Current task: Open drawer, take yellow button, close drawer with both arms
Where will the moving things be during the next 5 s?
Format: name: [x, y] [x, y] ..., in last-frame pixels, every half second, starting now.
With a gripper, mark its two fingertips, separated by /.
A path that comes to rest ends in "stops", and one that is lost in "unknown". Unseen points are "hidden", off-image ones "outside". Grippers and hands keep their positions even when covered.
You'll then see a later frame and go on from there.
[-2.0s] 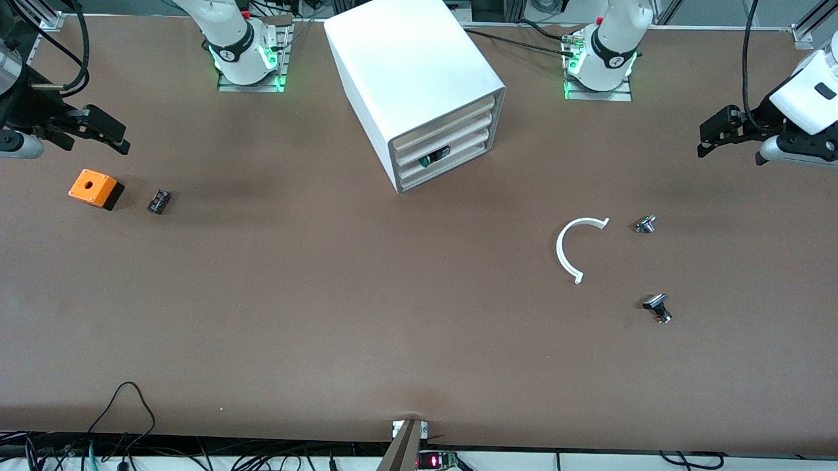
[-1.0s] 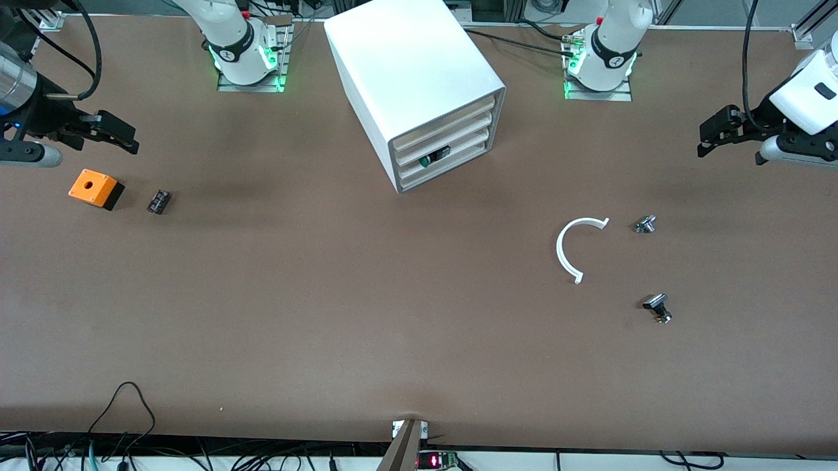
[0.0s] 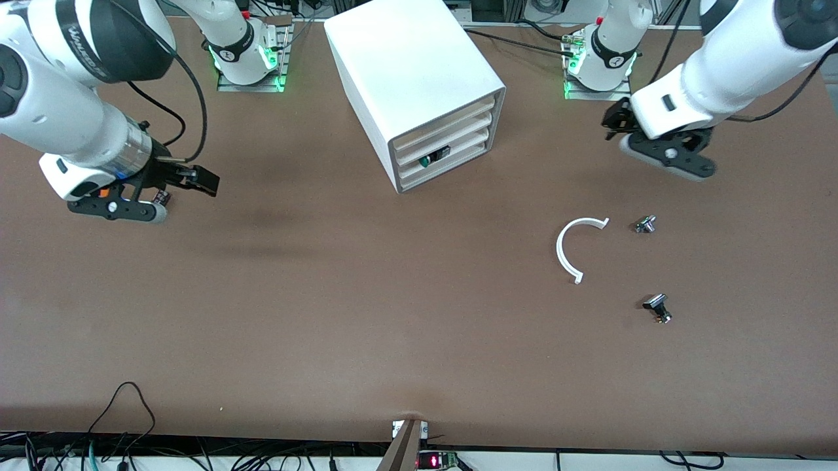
white drawer: [426, 88] [426, 88] [426, 88] [426, 88] [426, 88] [426, 88] [426, 88] [426, 88] [440, 110] [458, 140] [460, 143]
yellow button with dark body: hidden hidden hidden hidden hidden hidden hidden hidden [450, 150] [461, 166] [462, 169]
robot's left gripper: [611, 137]/[657, 155] [554, 130]/[588, 155] [517, 137]/[540, 161] [487, 134]/[501, 155] [472, 121]/[482, 139] [471, 118]/[479, 135] [457, 111]/[464, 127] [457, 116]/[459, 121] [478, 143]/[479, 147] [494, 170]/[495, 174] [501, 165]/[509, 184]
robot's right gripper: [165, 186]/[212, 192] [184, 202]/[229, 209] [211, 200]/[253, 213] [214, 205]/[255, 219] [217, 206]/[256, 222] [219, 204]/[259, 221] [222, 202]/[261, 220] [236, 207]/[271, 231] [298, 204]/[326, 236] [361, 201]/[384, 236] [419, 176]/[441, 209]

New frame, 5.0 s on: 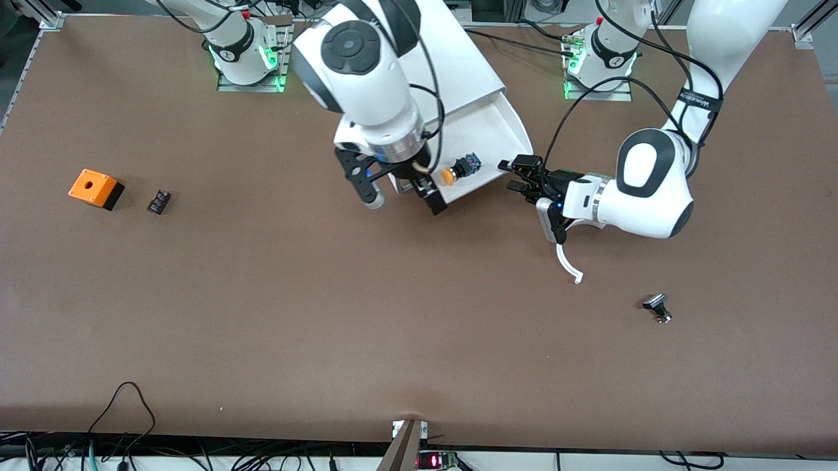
yellow button with dark body: [462, 169] [462, 169] [462, 166] [461, 161] [461, 160] [399, 180] [337, 200] [236, 238] [193, 259] stops
robot's left gripper: [500, 165]/[508, 183] [539, 168]/[558, 193] [577, 173]/[609, 194] [600, 170]/[642, 187] [600, 168]/[642, 185] [598, 176]/[641, 190] [564, 196]/[609, 195] [519, 203]/[561, 195] [499, 213]/[538, 203] [480, 202]/[517, 191] [472, 195]/[509, 183]
robot's right gripper: [416, 177]/[438, 211] [454, 166]/[476, 196] [458, 162]/[479, 190] [461, 153]/[482, 178] [463, 154]/[472, 164] [461, 153]/[469, 163] [355, 186]/[369, 194] [231, 230]/[247, 234] [186, 259]/[200, 260] [190, 255]/[203, 256] [195, 256]/[209, 258]

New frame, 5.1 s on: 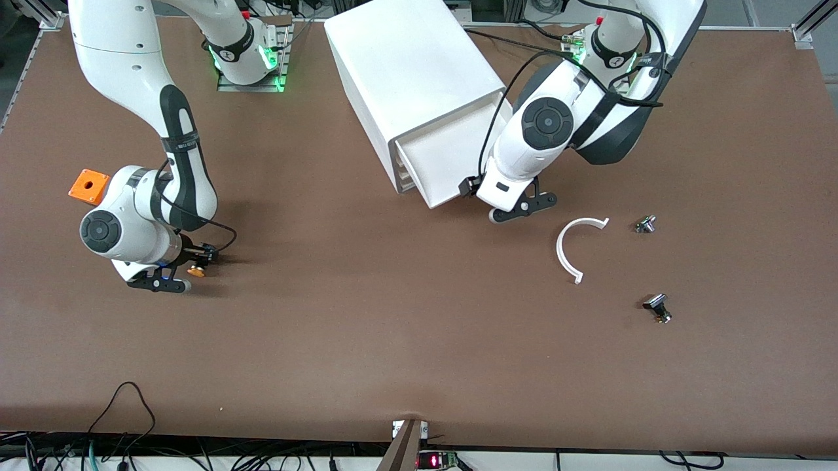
white drawer: [458, 141] [449, 124] [446, 120] [443, 115] [439, 110] [436, 104] [431, 96] [426, 88] stops
robot's left gripper: [471, 193]/[508, 181] [460, 172]/[497, 163] [452, 162]/[490, 152] [461, 173]/[499, 162] [462, 175]/[499, 165] [448, 160]/[485, 151] [442, 150]/[479, 142] [437, 142]/[475, 134] [438, 140]/[475, 132] [446, 143]/[484, 134] [519, 172]/[565, 166]
robot's right gripper: [193, 256]/[211, 258] [170, 255]/[206, 258] [119, 209]/[163, 207] [88, 175]/[138, 176] [80, 177]/[131, 179] [104, 174]/[152, 183] [98, 170]/[145, 179] [96, 163]/[144, 172] [80, 155]/[129, 164] [84, 155]/[134, 164] [85, 155]/[136, 162]

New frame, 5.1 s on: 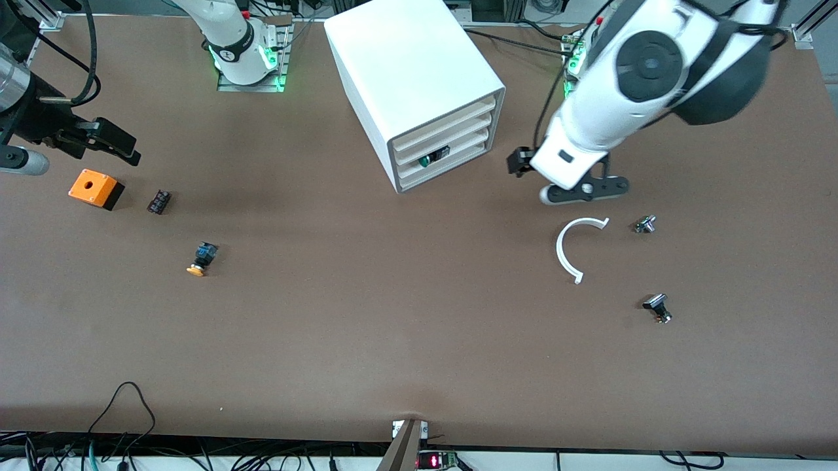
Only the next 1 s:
robot's left gripper: [526, 172]/[572, 167] [630, 174]/[683, 181] [679, 180]/[732, 183]

